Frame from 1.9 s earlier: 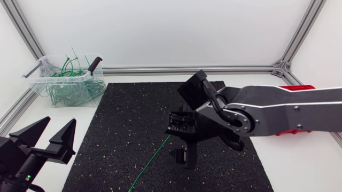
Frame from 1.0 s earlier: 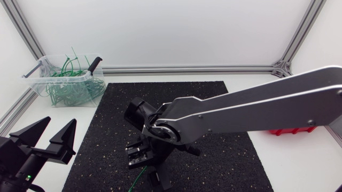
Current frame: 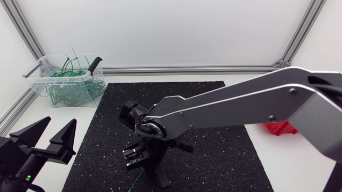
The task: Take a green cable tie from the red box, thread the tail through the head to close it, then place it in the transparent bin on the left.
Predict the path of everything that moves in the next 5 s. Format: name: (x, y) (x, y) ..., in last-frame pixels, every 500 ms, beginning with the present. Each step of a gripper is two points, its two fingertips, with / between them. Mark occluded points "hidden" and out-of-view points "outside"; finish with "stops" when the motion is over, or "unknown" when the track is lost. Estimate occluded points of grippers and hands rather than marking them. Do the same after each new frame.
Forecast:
green cable tie: (157, 153) (159, 155) (168, 159) (176, 145) (183, 132) (189, 114) (195, 105) (193, 101) (186, 96) (183, 94) (181, 94)
robot's left gripper: (52, 118)/(79, 121) (52, 118)/(79, 121) (52, 118)/(79, 121) (54, 119)/(79, 120) (59, 116)/(83, 110) (82, 96)/(105, 86) (110, 94)/(137, 81) (126, 91)/(152, 76) (133, 78)/(152, 63) (137, 75)/(153, 62) (145, 67)/(157, 56)
robot's right gripper: (146, 177)/(143, 168) (147, 176)/(145, 172) (148, 172)/(148, 172) (155, 146)/(155, 146) (160, 122)/(160, 122) (166, 105)/(166, 105) (179, 91)/(179, 91) (175, 88)/(175, 88) (169, 80)/(169, 80) stops

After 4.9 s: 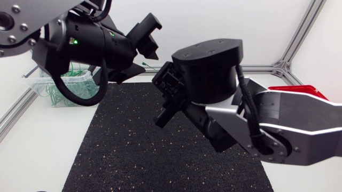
green cable tie: (182, 94) (181, 92) (180, 91) (177, 93) (171, 97) (164, 107) (159, 117) (155, 124) (155, 133) (156, 139) (158, 137)
robot's left gripper: (144, 71)/(158, 58) (150, 64)/(157, 57) (151, 64)/(155, 59) (151, 62)/(152, 61) (149, 64)/(149, 64) (141, 65)/(141, 65) (143, 81)/(143, 81) (145, 93)/(145, 93) (146, 107)/(146, 107) (149, 113)/(149, 113) (152, 111)/(152, 111)
robot's right gripper: (167, 80)/(167, 80) (166, 75)/(166, 75) (165, 75)/(165, 75) (163, 77)/(163, 77) (160, 79)/(164, 75) (164, 91)/(180, 71) (170, 111)/(182, 92) (160, 128)/(167, 109) (150, 123)/(154, 111) (145, 126)/(147, 117) (143, 124)/(144, 120)

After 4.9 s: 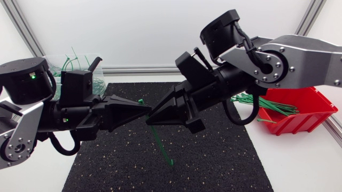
green cable tie: (158, 137) (158, 135) (158, 132) (161, 130) (165, 129) (169, 127) (168, 124) (165, 126) stops
robot's left gripper: (152, 111)/(152, 111) (152, 108)/(152, 108) (148, 97)/(149, 99) (146, 94)/(145, 97) (154, 95)/(153, 99) (155, 83)/(154, 86) (157, 89)/(154, 96) (155, 83)/(153, 89) (157, 84)/(155, 91) (159, 83)/(157, 89) (160, 84)/(159, 89)
robot's right gripper: (144, 125)/(146, 118) (144, 120)/(144, 119) (147, 119)/(147, 119) (147, 115)/(147, 115) (153, 106)/(153, 106) (157, 103)/(157, 103) (157, 96)/(157, 96) (152, 100)/(152, 100) (151, 100)/(151, 100) (152, 99)/(152, 99) (153, 100)/(153, 100)

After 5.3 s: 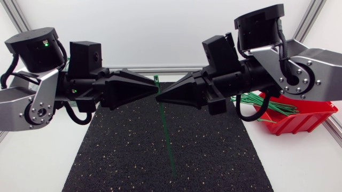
green cable tie: (165, 125) (165, 126) (165, 127) (165, 127) (166, 128) (166, 129) (161, 127) (156, 122) (152, 116) (149, 112) (148, 118)
robot's left gripper: (160, 86)/(159, 91) (162, 88)/(161, 93) (162, 89)/(161, 92) (162, 92)/(161, 95) (162, 93)/(161, 94) (162, 93)/(162, 93) (156, 93)/(156, 93) (152, 79)/(152, 79) (149, 68)/(149, 68) (148, 66)/(148, 66) (147, 70)/(147, 70)
robot's right gripper: (154, 99)/(154, 99) (154, 100)/(154, 100) (154, 102)/(154, 102) (155, 102)/(155, 102) (155, 102)/(155, 102) (156, 102)/(156, 102) (157, 106)/(160, 97) (167, 117)/(176, 98) (180, 129)/(188, 105) (176, 132)/(184, 104) (172, 122)/(174, 92)

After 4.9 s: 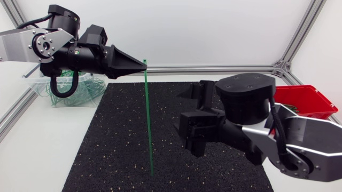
green cable tie: (149, 118) (147, 120) (147, 133) (147, 131) (143, 129) (141, 129) (139, 131) (139, 132) (140, 134) stops
robot's left gripper: (147, 70)/(147, 70) (146, 72)/(146, 72) (150, 83)/(150, 83) (152, 78)/(152, 78) (149, 80)/(149, 80) (149, 82)/(149, 82) (147, 84)/(147, 84) (149, 86)/(149, 86) stops
robot's right gripper: (173, 126)/(177, 95) (163, 124)/(157, 98) (151, 130)/(138, 113) (146, 144)/(138, 137) (147, 154)/(140, 150) (143, 161)/(136, 158) (138, 167)/(131, 165) (137, 170)/(130, 168) (134, 170)/(128, 169) (131, 175)/(127, 174) (135, 177)/(132, 177)

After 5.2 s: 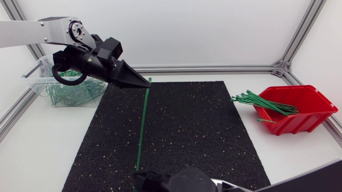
green cable tie: (142, 135) (143, 135) (145, 137) (150, 135) (151, 137) (146, 141) (147, 144) (149, 143) (151, 142) (158, 141) (165, 140)
robot's left gripper: (150, 88)/(150, 88) (150, 88)/(150, 88) (150, 88)/(150, 88) (147, 91)/(147, 91) (146, 91)/(146, 91) (141, 93)/(141, 93) (147, 100)/(147, 100) (154, 108)/(154, 108) (155, 109)/(155, 109) (165, 103)/(165, 103) (164, 103)/(164, 103)
robot's right gripper: (135, 174)/(132, 174) (136, 172)/(134, 171) (135, 169)/(135, 169) (136, 164)/(136, 164) (138, 162)/(138, 162) (131, 161)/(131, 161) (135, 164)/(135, 164) (137, 163)/(137, 163) (135, 161)/(135, 161) (139, 158)/(139, 158) (155, 157)/(155, 157)

